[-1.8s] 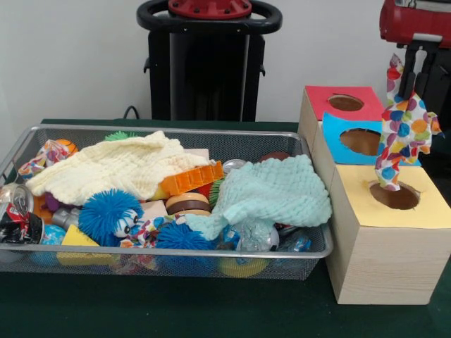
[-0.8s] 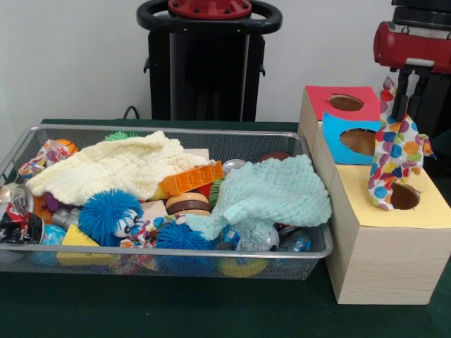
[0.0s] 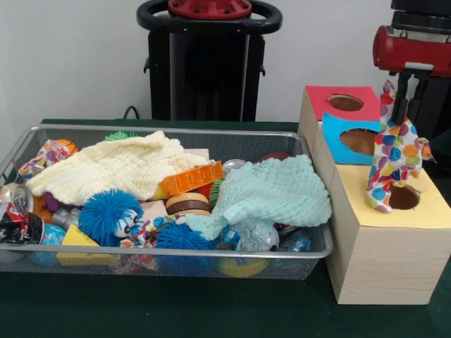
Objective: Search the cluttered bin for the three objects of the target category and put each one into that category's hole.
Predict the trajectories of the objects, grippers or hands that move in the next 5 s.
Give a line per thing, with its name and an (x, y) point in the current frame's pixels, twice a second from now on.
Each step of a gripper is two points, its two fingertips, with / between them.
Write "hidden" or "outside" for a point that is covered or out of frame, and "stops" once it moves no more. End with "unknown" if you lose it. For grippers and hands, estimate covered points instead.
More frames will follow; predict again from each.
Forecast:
polka-dot crumpled paper: (395, 153) (398, 152) (415, 144) (425, 137) (416, 139) (408, 142) (401, 146) (398, 149) (405, 149) (407, 150) (404, 154)
gripper: (398, 122)/(398, 122) (401, 122)/(401, 122) (417, 114)/(417, 114) (429, 104)/(429, 104) (416, 108)/(416, 108) (411, 110)/(411, 110) (404, 115)/(404, 115) (400, 119)/(400, 119) (407, 119)/(407, 119) (409, 120)/(409, 120) (405, 125)/(405, 125)

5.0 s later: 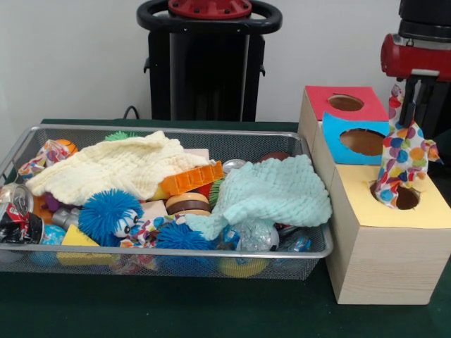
polka-dot crumpled paper: (404, 154) (404, 156) (403, 157) (402, 158) (398, 161) (395, 165) (394, 166) (393, 167) (393, 168) (393, 170) (394, 173)
gripper: (405, 125)/(405, 125) (406, 128)/(406, 128) (407, 127)/(407, 127) (403, 129)/(403, 129) (399, 136)/(399, 136) (396, 145)/(396, 145) (388, 153)/(388, 153) (389, 155)/(389, 155) (390, 155)/(390, 155) (392, 157)/(392, 157) (393, 160)/(393, 160)

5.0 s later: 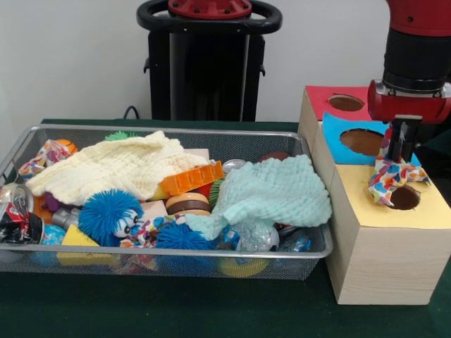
polka-dot crumpled paper: (394, 173) (394, 174) (394, 174) (394, 174) (394, 175) (395, 176) (395, 176) (395, 177) (395, 177) (395, 176) (402, 185)

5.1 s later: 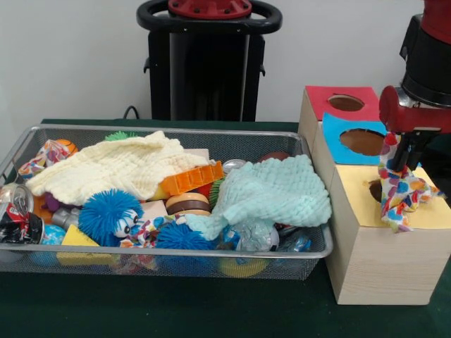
polka-dot crumpled paper: (404, 188) (397, 200) (392, 217) (388, 223) (385, 219) (388, 213) (401, 209) (404, 208) (406, 212) (405, 215) (398, 208)
gripper: (398, 170)/(398, 170) (395, 175)/(395, 175) (391, 192)/(391, 192) (388, 193)/(388, 193) (384, 190)/(384, 190) (387, 185)/(387, 185) (399, 182)/(399, 182) (401, 181)/(401, 181) (402, 184)/(402, 184) (402, 190)/(402, 190) (389, 190)/(389, 190)

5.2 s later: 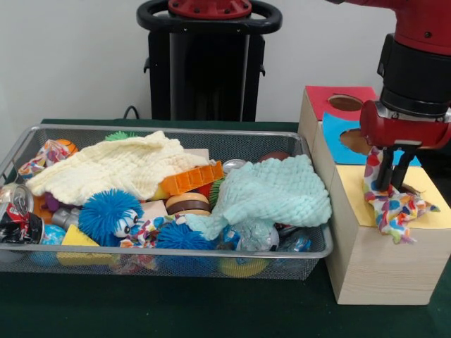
polka-dot crumpled paper: (393, 202) (391, 201) (393, 201) (397, 199) (400, 201) (401, 196) (399, 195) (397, 195) (396, 194) (397, 194) (397, 191)
gripper: (383, 189)/(383, 189) (379, 188)/(379, 188) (381, 189)/(381, 189) (391, 187)/(391, 187) (395, 191)/(395, 191) (394, 205)/(394, 205) (389, 220)/(389, 220) (382, 227)/(379, 227) (394, 227)/(373, 227) (395, 226)/(375, 226) (396, 215)/(374, 215)

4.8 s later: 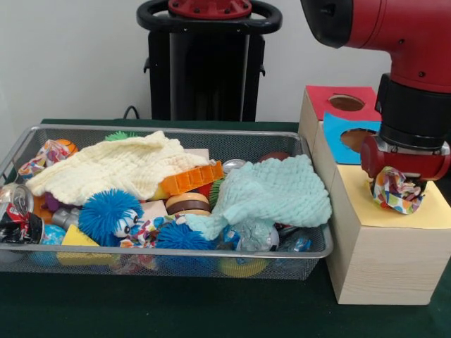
polka-dot crumpled paper: (397, 192) (397, 189) (397, 189) (397, 186) (398, 181) (396, 187) stops
gripper: (395, 220)/(374, 220) (398, 211)/(375, 211) (398, 209)/(375, 208) (401, 198)/(378, 198) (402, 193)/(378, 192) (396, 190)/(382, 190) (397, 177)/(397, 177) (404, 167)/(404, 167) (399, 163)/(399, 163) (392, 166)/(392, 166) (391, 171)/(391, 171)

